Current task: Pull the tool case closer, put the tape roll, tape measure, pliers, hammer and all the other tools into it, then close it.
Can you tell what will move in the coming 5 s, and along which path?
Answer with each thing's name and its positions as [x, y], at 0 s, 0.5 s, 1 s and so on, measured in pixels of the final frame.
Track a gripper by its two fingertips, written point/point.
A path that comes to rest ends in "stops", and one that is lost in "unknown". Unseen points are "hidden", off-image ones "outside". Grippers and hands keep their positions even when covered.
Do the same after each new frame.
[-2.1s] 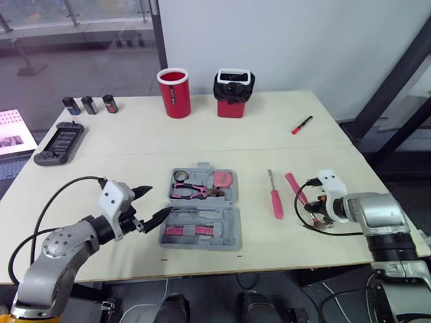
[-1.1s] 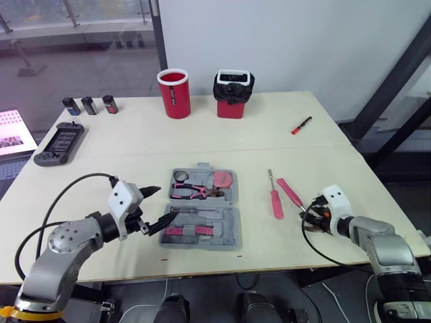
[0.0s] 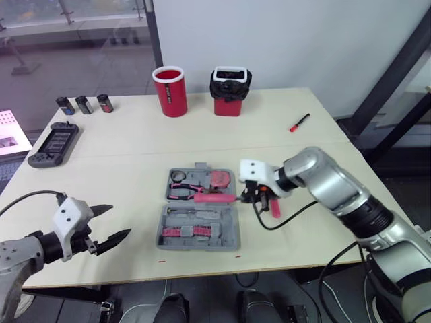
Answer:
pink-handled hammer: [232, 198] [207, 215] [197, 221] [193, 221] [193, 221] [193, 222] [193, 223] [193, 223] [193, 223] [194, 223] [201, 223]
left gripper: [114, 206]/[131, 229] [113, 206]/[133, 229] [114, 217]/[133, 241] [113, 220]/[133, 244] [119, 205]/[139, 228] [121, 207]/[140, 231] [119, 205]/[138, 227] [90, 208]/[115, 224] [45, 228]/[75, 236] [41, 234]/[71, 243] [128, 193]/[144, 218]
right gripper: [240, 200]/[242, 196] [215, 216]/[218, 212] [205, 222]/[207, 218] [199, 223]/[201, 219] [189, 222]/[191, 204] [186, 222]/[188, 214] [188, 216]/[189, 213] [229, 203]/[237, 194] [290, 201]/[308, 187] [299, 200]/[320, 189] [274, 188]/[291, 176]

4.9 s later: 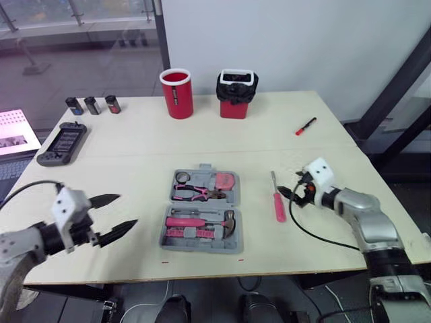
pink-handled screwdriver: [277, 199] [278, 201] [276, 208] [275, 216] [273, 215] [271, 213] [268, 215] [266, 217] [264, 217] [263, 216] [266, 213]
left gripper: [121, 195]/[138, 220] [156, 183]/[169, 209] [154, 188]/[167, 214] [152, 194]/[166, 219] [147, 197]/[161, 221] [143, 192]/[162, 214] [141, 196]/[160, 217] stops
right gripper: [277, 187]/[296, 173] [263, 192]/[271, 190] [262, 203]/[268, 201] [260, 214]/[265, 211] [268, 189]/[285, 173] [263, 184]/[295, 203] [263, 198]/[283, 205] [261, 203]/[275, 204] [259, 201]/[272, 204] [257, 210]/[266, 208] [262, 211]/[269, 208]

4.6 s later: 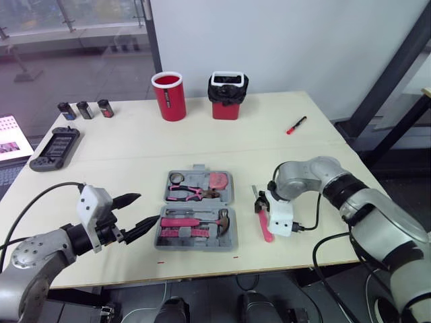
pink-handled screwdriver: [263, 216] [267, 212] [271, 207] [277, 212] [270, 213] [271, 213] [268, 209] [247, 198] [208, 228] [192, 240] [186, 242]
left gripper: [141, 194]/[160, 215] [143, 197]/[162, 218] [144, 199]/[163, 220] [145, 201]/[164, 221] [147, 199]/[166, 221] [155, 189]/[172, 211] [152, 197]/[168, 221] [140, 211]/[154, 238] [134, 234]/[149, 262] [129, 243]/[145, 272] [124, 245]/[141, 273]
right gripper: [257, 211]/[265, 209] [263, 211]/[270, 207] [269, 211]/[276, 205] [273, 213]/[279, 209] [251, 211]/[262, 207] [265, 213]/[283, 200] [258, 209]/[270, 199] [242, 200]/[248, 193] [204, 230]/[207, 224] [188, 243]/[189, 238] [182, 245]/[183, 234]

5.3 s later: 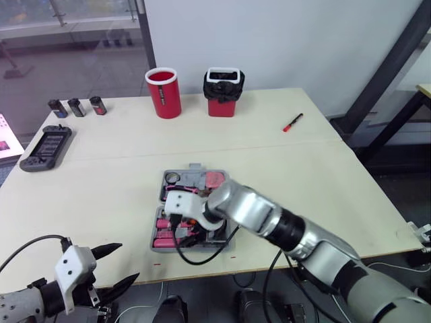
pink-handled hammer: [191, 223] [191, 223] [191, 223] [191, 223] [191, 222] [192, 224] [191, 230] [191, 236] [192, 240] stops
pink-handled screwdriver: [186, 243] [186, 243] [186, 243] [186, 243] [186, 242] [187, 244] [186, 250] [188, 257] [189, 263] stops
gray tool case: [193, 211] [193, 211] [193, 211] [193, 211] [194, 211] [194, 213] [193, 218] [193, 223] [194, 228] stops
left gripper: [123, 244]/[140, 273] [123, 236]/[139, 264] [120, 225]/[135, 248] [131, 214]/[139, 227] [154, 205]/[155, 207] [164, 204]/[165, 206] [162, 210]/[163, 212] [161, 216]/[162, 218] [160, 222]/[161, 223] [158, 223]/[158, 225] [166, 231]/[166, 234]
right gripper: [179, 245]/[181, 225] [175, 231]/[176, 229] [184, 222]/[186, 219] [208, 212]/[210, 209] [231, 205]/[232, 203] [222, 206]/[223, 204] [221, 210]/[222, 208] [222, 214]/[222, 212] [223, 218]/[224, 215] [229, 219]/[230, 216] [247, 203]/[257, 190]

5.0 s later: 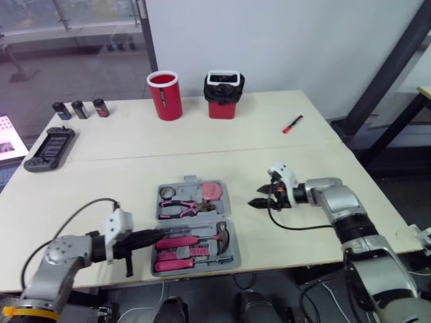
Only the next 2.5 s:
gray tool case: [194, 229] [194, 229] [192, 227] [190, 226] [187, 227] [193, 246]
left gripper: [166, 231]/[166, 234] [185, 252]/[185, 255] [185, 253]/[185, 256] [185, 254]/[185, 256] [112, 219]/[114, 221] [98, 239]/[100, 241]
right gripper: [247, 203]/[257, 190] [226, 186]/[227, 184] [214, 183]/[218, 181] [203, 180]/[209, 178] [207, 176]/[213, 173] [244, 230]/[232, 211]

